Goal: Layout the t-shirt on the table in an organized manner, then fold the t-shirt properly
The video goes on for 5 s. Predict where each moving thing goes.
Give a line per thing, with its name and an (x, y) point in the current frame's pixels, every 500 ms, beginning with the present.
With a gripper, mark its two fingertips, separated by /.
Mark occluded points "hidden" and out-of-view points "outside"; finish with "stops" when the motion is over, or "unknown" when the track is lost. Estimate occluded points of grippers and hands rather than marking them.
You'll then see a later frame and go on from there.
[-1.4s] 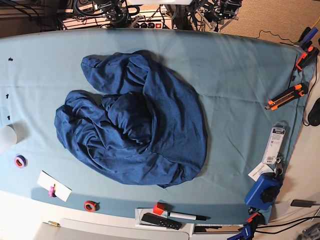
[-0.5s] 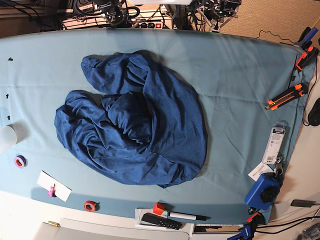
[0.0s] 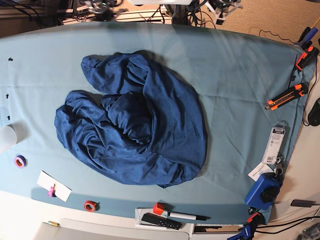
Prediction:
robot's left gripper: (214, 12)/(212, 12) (216, 1)/(214, 0) outside outside (218, 34)/(216, 32) (224, 55)/(222, 53) (226, 57)/(224, 55) (229, 73)/(221, 66) (229, 76)/(221, 68) (234, 78)/(225, 71) (235, 78)/(225, 71)
robot's right gripper: (110, 26)/(109, 26) outside outside (83, 20)/(82, 20) (115, 46)/(115, 46) (114, 82)/(113, 82) (74, 90)/(61, 87) (85, 91)/(71, 91) (137, 132)/(120, 136) (179, 165)/(165, 174) (179, 163)/(166, 171)

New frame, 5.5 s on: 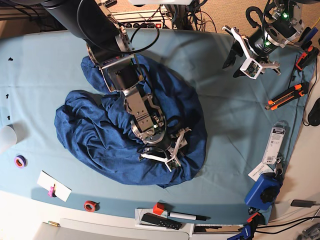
blue t-shirt: (137, 122) (128, 123) (120, 124) (106, 113) (87, 103) (86, 102) (85, 101) (85, 100) (83, 99) (81, 99) (77, 100)
robot's left gripper: (235, 78)/(225, 71) (236, 79)/(227, 72) (239, 86)/(229, 80) (239, 87)/(229, 80) (237, 86)/(228, 80) (237, 86)/(228, 80) (238, 88)/(228, 82) (238, 89)/(228, 83) (241, 94)/(232, 89) stops
robot's right gripper: (183, 150)/(170, 157) (168, 168)/(167, 168) (139, 191)/(139, 191) (52, 123)/(51, 123) (5, 74)/(4, 74) (13, 72)/(0, 70) (42, 101)/(29, 101) (74, 117)/(60, 116) (64, 126)/(63, 126) (40, 134)/(39, 133) (16, 153)/(15, 153)

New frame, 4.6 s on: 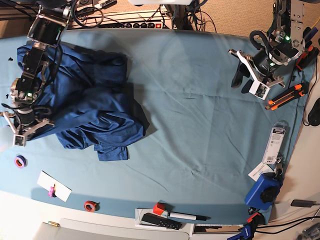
blue t-shirt: (80, 99) (77, 100) (73, 101) (72, 101) stops
robot's left gripper: (243, 94)/(234, 89) (244, 94)/(235, 89) (244, 94)/(235, 89) (244, 94)/(235, 89) (243, 95)/(234, 90) (211, 105)/(200, 97) (165, 99)/(156, 89) (136, 107)/(127, 96) (124, 118)/(117, 108) (136, 114)/(136, 113) (115, 122)/(115, 121)
robot's right gripper: (32, 134)/(31, 134) (17, 154)/(15, 154) (12, 152)/(3, 149) (14, 149)/(4, 145) (38, 147)/(32, 147) (58, 117)/(56, 116) (39, 93)/(37, 92) (46, 79)/(43, 78) (46, 79)/(43, 78) (42, 81)/(39, 79) (41, 80)/(38, 78)

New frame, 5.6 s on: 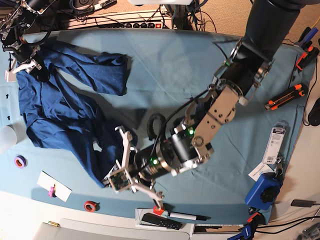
blue t-shirt: (70, 106) (72, 110) (73, 112) (76, 115) (78, 116) (78, 116) (77, 116) (75, 115) (72, 113) stops
robot's left gripper: (108, 188)/(107, 187) (84, 209)/(83, 207) (108, 199)/(107, 199) (125, 238)/(111, 228) (140, 152)/(130, 143) (166, 147)/(156, 141) stops
robot's right gripper: (50, 78)/(48, 76) (50, 78)/(47, 76) (53, 80)/(50, 78) (53, 80)/(51, 78) (46, 99)/(43, 97) (46, 126)/(37, 123) (47, 111)/(37, 107) (28, 106)/(27, 105) (13, 103)/(12, 103) (13, 102)/(7, 99) outside

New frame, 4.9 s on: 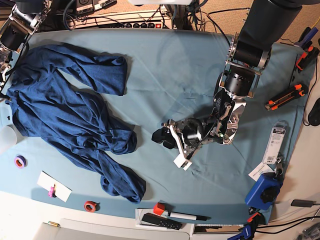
robot's left gripper: (165, 148)/(154, 142) (163, 147)/(153, 141) (140, 135)/(131, 126) (132, 139)/(124, 128) (116, 145)/(109, 133) (114, 139)/(110, 126) (116, 151)/(112, 139) (115, 139)/(111, 127) (117, 142)/(115, 138) (122, 144)/(118, 135) (124, 142)/(123, 141)
robot's right gripper: outside (1, 107)/outside (53, 116)/(53, 116) stops

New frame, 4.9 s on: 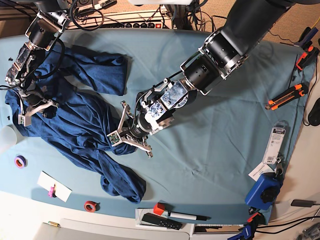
blue t-shirt: (71, 113) (71, 113) (72, 112) (76, 114) (83, 116) (87, 113) (90, 110) (92, 109) (92, 109) (91, 108) (85, 106)
robot's left gripper: (122, 143)/(122, 142) (123, 141)/(123, 141) (140, 131)/(139, 130) (162, 147)/(161, 147) (181, 203)/(180, 202) (182, 129)/(181, 128) (224, 131)/(214, 117) (202, 147)/(191, 137) (180, 146)/(167, 138) (148, 137)/(135, 130) (99, 114)/(98, 113)
robot's right gripper: (55, 115)/(54, 114) (54, 114)/(53, 114) (51, 113)/(50, 113) (50, 113)/(49, 112) stops

